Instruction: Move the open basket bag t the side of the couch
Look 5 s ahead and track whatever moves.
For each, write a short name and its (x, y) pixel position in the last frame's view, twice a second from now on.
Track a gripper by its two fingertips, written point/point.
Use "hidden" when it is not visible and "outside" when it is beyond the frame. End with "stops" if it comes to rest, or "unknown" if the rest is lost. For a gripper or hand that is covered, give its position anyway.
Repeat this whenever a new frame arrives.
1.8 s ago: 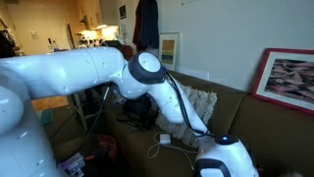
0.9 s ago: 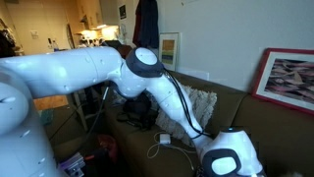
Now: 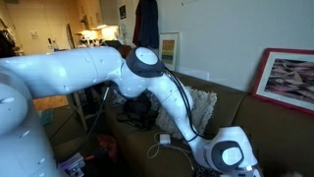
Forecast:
gripper: outside outside outside outside outside outside outside outside outside/(292, 170) outside/(276, 167) outside/(273, 171)

